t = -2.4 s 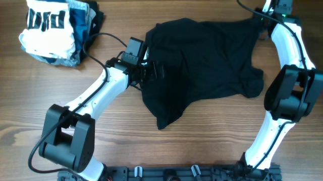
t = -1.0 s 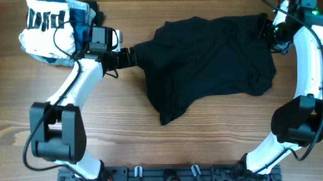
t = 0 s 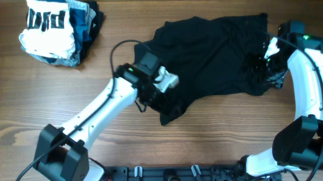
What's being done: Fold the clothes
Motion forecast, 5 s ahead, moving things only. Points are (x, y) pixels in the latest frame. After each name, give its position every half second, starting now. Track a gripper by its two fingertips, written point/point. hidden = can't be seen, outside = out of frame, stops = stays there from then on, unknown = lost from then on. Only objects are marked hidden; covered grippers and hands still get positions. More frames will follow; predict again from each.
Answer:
robot's left gripper: (160, 104)/(179, 113) (159, 110)/(177, 122) (165, 114)/(177, 127) (170, 117)/(170, 117) (156, 95)/(156, 95) (133, 80)/(133, 80) (136, 80)/(136, 80) (137, 79)/(137, 79) (137, 79)/(137, 79) (137, 77)/(137, 77) (132, 81)/(132, 81)
robot's right gripper: (239, 72)/(262, 83) (236, 74)/(258, 85) (237, 71)/(259, 82) (248, 77)/(269, 90) (254, 82)/(276, 96) (247, 86)/(267, 99) (229, 86)/(247, 93) (228, 96)/(238, 100) (233, 102)/(244, 107) (234, 97)/(235, 97) (262, 99)/(262, 99)

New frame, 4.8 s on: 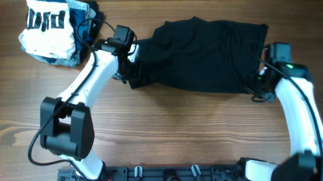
black shirt: (203, 57) (205, 63) (207, 63) (207, 63) (207, 63) (207, 64) (206, 67) (205, 70) (207, 66) (206, 63) (206, 61)
robot's left gripper: (134, 77)/(134, 77) (139, 93)/(139, 93) (144, 84)/(144, 84) (145, 80)/(145, 80) (145, 81)/(145, 81) (144, 84)/(144, 84) (143, 84)/(143, 84) (145, 86)/(146, 86) (147, 55)/(147, 55) (152, 51)/(153, 51) (151, 42)/(151, 42)
robot's right gripper: (251, 90)/(252, 90) (262, 103)/(262, 103) (241, 110)/(251, 117) (233, 116)/(241, 125) (239, 112)/(240, 113) (234, 117)/(234, 117) (247, 106)/(247, 106) (255, 109)/(255, 109) (256, 102)/(256, 102) (257, 95)/(257, 95) (257, 82)/(257, 82)

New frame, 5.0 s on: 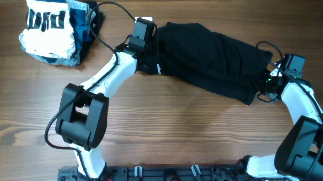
black shirt: (206, 61) (206, 61) (206, 61) (203, 61) (200, 61) (197, 62) (172, 69) (169, 71) stops
robot's left gripper: (151, 42)/(151, 42) (152, 37)/(153, 37) (138, 42)/(161, 44) (117, 54)/(139, 49) (129, 58)/(145, 53) (130, 68)/(130, 68) (103, 94)/(112, 92) (97, 74)/(118, 70) (114, 38)/(134, 35) (135, 48)/(142, 49) (138, 58)/(138, 58)
robot's right gripper: (257, 82)/(257, 82) (257, 78)/(259, 79) (251, 70)/(262, 78) (251, 61)/(263, 68) (250, 62)/(262, 70) (250, 63)/(262, 70) (249, 60)/(261, 67) (235, 51)/(249, 55) (229, 49)/(244, 52) stops

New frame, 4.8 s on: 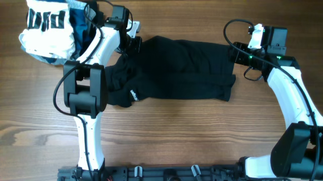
robot's left gripper: (138, 51)/(139, 51) (134, 59)/(148, 60) (125, 40)/(142, 39) (125, 48)/(140, 46) (138, 52)/(139, 52) (133, 42)/(133, 42) (135, 19)/(135, 19) (135, 24)/(135, 24) (133, 29)/(133, 29) (132, 30)/(133, 30) (128, 28)/(128, 28)
robot's right gripper: (228, 50)/(244, 54) (228, 50)/(244, 54) (228, 50)/(244, 53) (228, 49)/(244, 53) (229, 46)/(244, 50) (225, 37)/(240, 41) (223, 39)/(238, 43) (223, 43)/(238, 48) (217, 46)/(232, 47) (222, 48)/(223, 48) (229, 36)/(229, 36)

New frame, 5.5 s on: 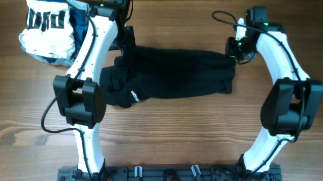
black shirt: (166, 74) (165, 77) (164, 80) (164, 81) (164, 82) (186, 81) (185, 80) (179, 80) stops
robot's left gripper: (123, 49)/(123, 49) (122, 80)/(122, 80) (110, 86)/(134, 84) (108, 78)/(132, 75) (97, 57)/(123, 51) (98, 52)/(124, 46) (98, 50)/(124, 43) (98, 50)/(124, 43) (99, 50)/(124, 43) (114, 77)/(137, 70) (127, 91)/(144, 85)
robot's right gripper: (228, 57)/(229, 57) (229, 63)/(229, 63) (220, 64)/(241, 69) (214, 76)/(231, 80) (221, 79)/(222, 79) (260, 74)/(260, 74) (228, 70)/(229, 70) (191, 70)/(193, 70) (173, 73)/(185, 72) (197, 56)/(212, 57) (202, 55)/(218, 57)

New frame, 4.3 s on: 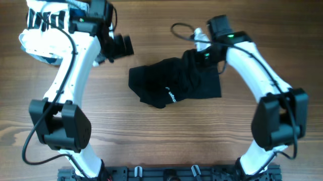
black shirt: (177, 79) (176, 80) (178, 81) (179, 81) (176, 80) (165, 80) (169, 80) (175, 80) stops
robot's left gripper: (106, 61)/(130, 54) (122, 88)/(143, 81) (132, 90)/(145, 86) (145, 89)/(145, 89) (140, 85)/(140, 85) (131, 67)/(131, 67) (164, 54)/(164, 54) (194, 76)/(195, 77) (194, 74)/(214, 85) (199, 28)/(223, 38) (127, 32)/(152, 27)
robot's right gripper: (180, 65)/(194, 65) (202, 55)/(217, 57) (202, 55)/(218, 57) (203, 59)/(219, 61) (210, 61)/(210, 61) (205, 72)/(205, 72) (198, 73)/(199, 73) (224, 47)/(224, 48) (255, 35)/(255, 35) (247, 35)/(251, 38) (188, 63)/(203, 62)

